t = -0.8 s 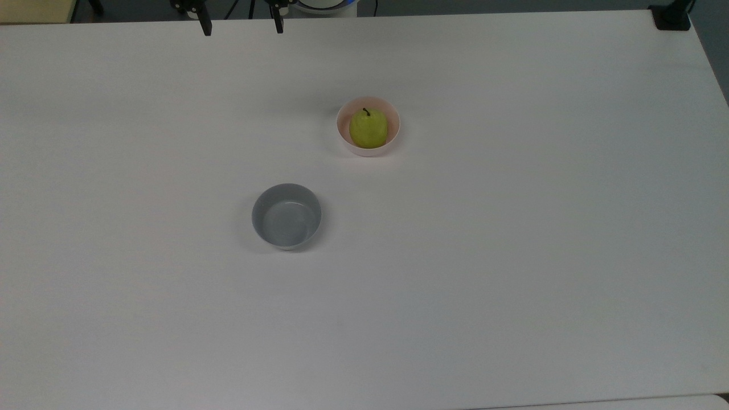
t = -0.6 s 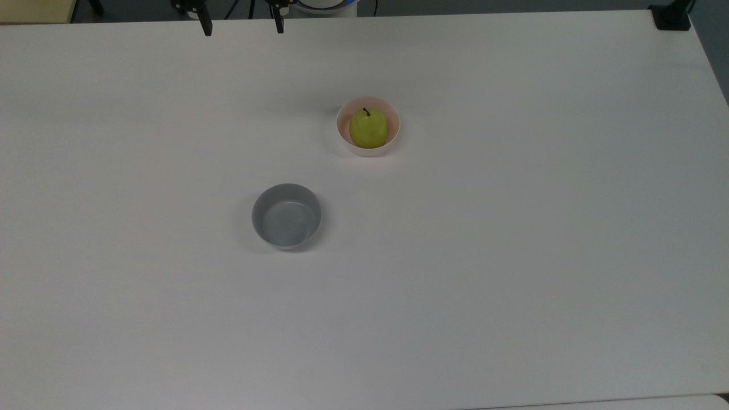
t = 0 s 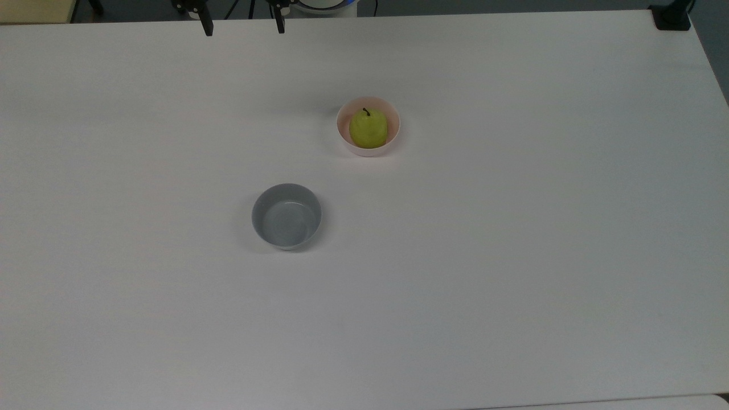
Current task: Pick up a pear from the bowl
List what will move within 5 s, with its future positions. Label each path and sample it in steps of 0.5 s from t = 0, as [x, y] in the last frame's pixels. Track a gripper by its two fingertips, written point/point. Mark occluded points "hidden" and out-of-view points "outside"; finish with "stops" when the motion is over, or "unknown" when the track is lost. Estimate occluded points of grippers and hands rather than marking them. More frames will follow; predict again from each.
green pear: [369, 129] [369, 129] [369, 129] [369, 129] [369, 129] [369, 129] [369, 129] [369, 129] [367, 126] [362, 117] [330, 108]
gripper: [213, 28]/[279, 26] [215, 32]/[280, 26] [248, 36]/[306, 20] [305, 62]/[351, 42] [329, 99]/[374, 85] [348, 120]/[391, 107] [351, 127]/[389, 116] [359, 129]/[383, 122] [358, 127]/[382, 120] [352, 114]/[377, 108] [324, 99]/[351, 94]

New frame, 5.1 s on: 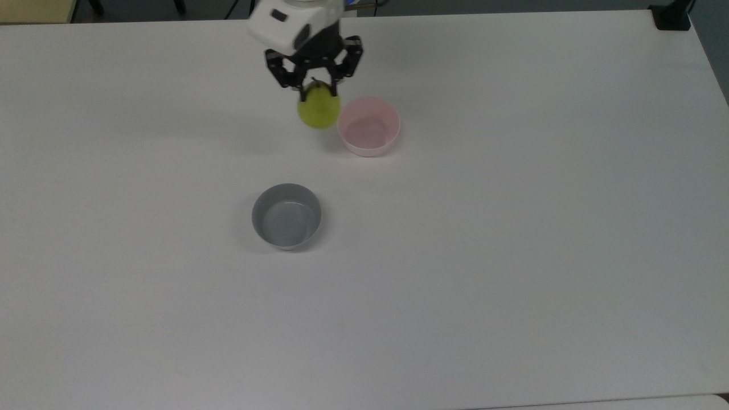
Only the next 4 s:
green pear: [319, 106] [218, 93] [171, 114] [169, 134] stops
gripper: [305, 97]/[333, 93] [195, 85]/[223, 81] [151, 109]/[178, 107] [148, 128]/[174, 127] [145, 127]/[176, 126] [120, 107]/[173, 106] [135, 32]/[195, 28] outside [198, 14]/[263, 13]

